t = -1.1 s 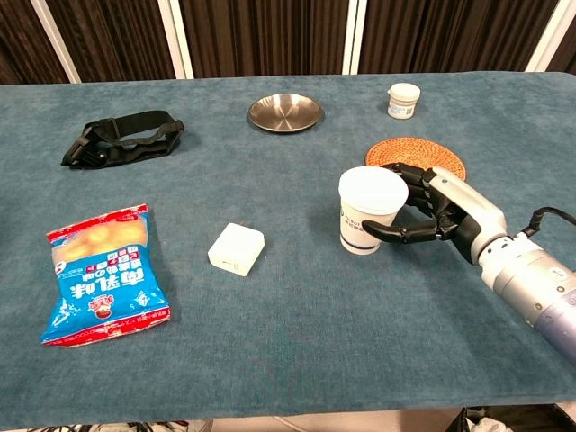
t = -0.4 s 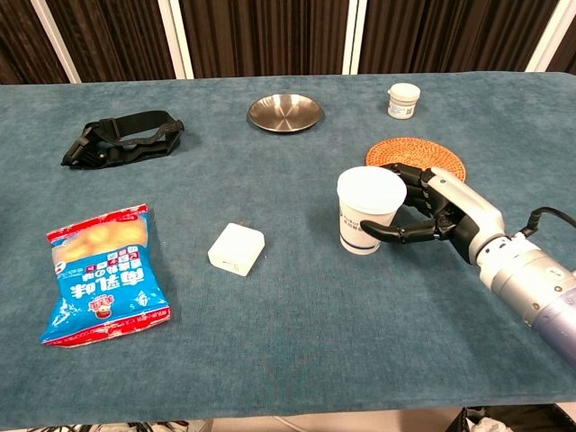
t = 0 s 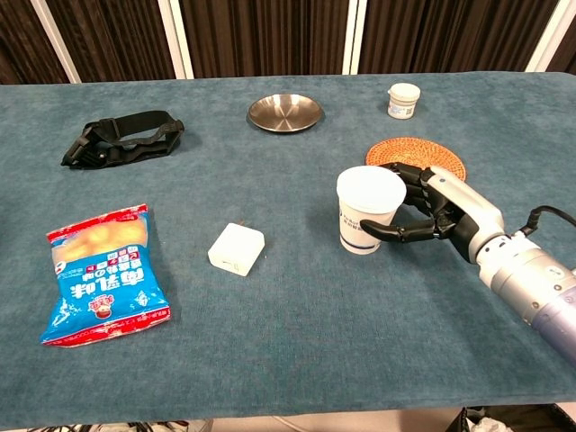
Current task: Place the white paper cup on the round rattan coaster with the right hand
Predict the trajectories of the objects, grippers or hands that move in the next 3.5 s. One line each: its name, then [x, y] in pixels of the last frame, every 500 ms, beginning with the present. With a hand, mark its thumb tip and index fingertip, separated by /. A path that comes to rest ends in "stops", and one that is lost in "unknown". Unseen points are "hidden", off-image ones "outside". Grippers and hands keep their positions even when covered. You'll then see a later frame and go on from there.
white paper cup: [368, 208] [368, 203] [382, 165] [421, 132] [436, 127] [430, 132] stops
right robot hand: [360, 223]/[375, 168] [360, 218]/[374, 163] [374, 178]/[391, 125] [412, 141]/[432, 97] [425, 134]/[447, 95] [420, 147]/[438, 95] [441, 138]/[460, 75] outside

